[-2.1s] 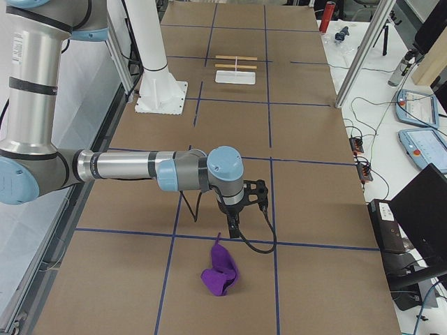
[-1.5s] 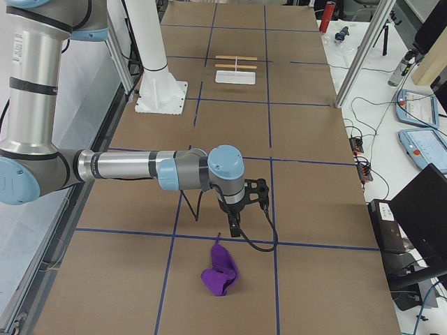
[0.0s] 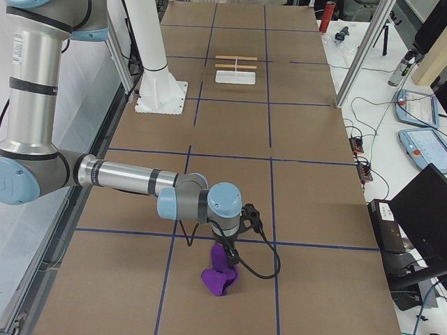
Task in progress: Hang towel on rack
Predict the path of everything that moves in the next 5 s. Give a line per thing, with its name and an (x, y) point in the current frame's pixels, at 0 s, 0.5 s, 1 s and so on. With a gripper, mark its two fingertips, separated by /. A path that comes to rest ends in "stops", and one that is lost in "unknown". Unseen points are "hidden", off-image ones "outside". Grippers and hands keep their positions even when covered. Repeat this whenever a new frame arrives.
purple towel: (220, 270) (220, 270) (223, 268) (231, 261) (239, 254) (252, 218) (266, 174) (270, 141) (265, 118) (259, 94) (254, 81)
robot's left gripper: outside outside outside outside outside outside (272, 7)/(270, 10) (262, 30)/(264, 32) (252, 41)/(258, 41) (250, 53)/(258, 51) (245, 59)/(254, 58)
robot's right gripper: (222, 234)/(231, 258) (228, 260)/(239, 283) (229, 271)/(236, 285) (223, 275)/(224, 276) (239, 249)/(240, 249) (264, 196)/(264, 197) (276, 154)/(276, 154) (276, 117)/(276, 117) (269, 99)/(270, 99) (262, 78)/(263, 79) (257, 64)/(257, 64)

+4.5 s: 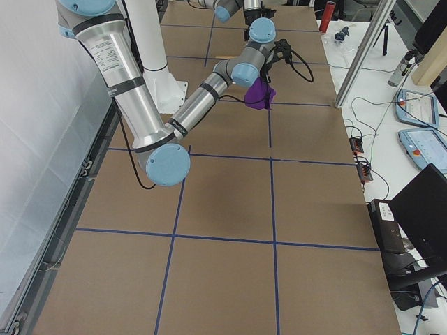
purple towel: (259, 94) (254, 81) (250, 71) (248, 67) (247, 63) (246, 61) (245, 59) (245, 58) (245, 58) (248, 65) (253, 76)
robot's left gripper: (250, 53)/(258, 51) (245, 59)/(254, 58) (243, 60)/(253, 59) (242, 60)/(255, 59) (243, 60)/(258, 58) (244, 60)/(259, 58) (247, 62)/(257, 60) (249, 62)/(255, 61) (251, 61)/(254, 61) (253, 61)/(253, 60) (255, 59)/(255, 59)
robot's right gripper: (262, 78)/(263, 79) (257, 64)/(257, 64) (250, 54)/(251, 55) (248, 50)/(248, 50) (248, 46)/(249, 47) (249, 43)/(250, 43) (248, 41)/(248, 41) (247, 39)/(247, 39) (247, 39)/(247, 40) (247, 40)/(248, 41) (245, 41)/(249, 50)

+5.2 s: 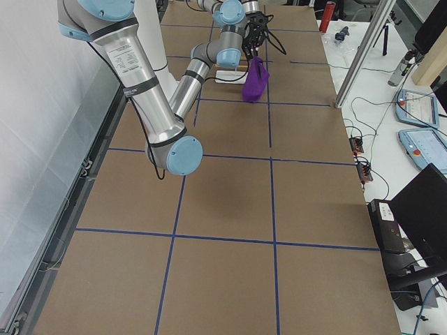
purple towel: (256, 81) (251, 82) (247, 78) (246, 71) (245, 72) stops
robot's left gripper: (255, 58)/(255, 58) (252, 55)/(252, 55) (249, 48)/(249, 48) (247, 45)/(247, 45) (245, 42)/(245, 42) (244, 43)/(244, 43) (243, 45)/(246, 46) (244, 30)/(243, 35) (250, 3)/(245, 9) outside outside
robot's right gripper: (245, 43)/(250, 57) (252, 64)/(255, 81) (266, 93)/(271, 108) (280, 125)/(289, 140) (290, 152)/(303, 169) (289, 171)/(302, 191) (281, 187)/(292, 208) (269, 208)/(276, 232) (262, 216)/(268, 241) (260, 217)/(266, 242) (258, 219)/(263, 244)

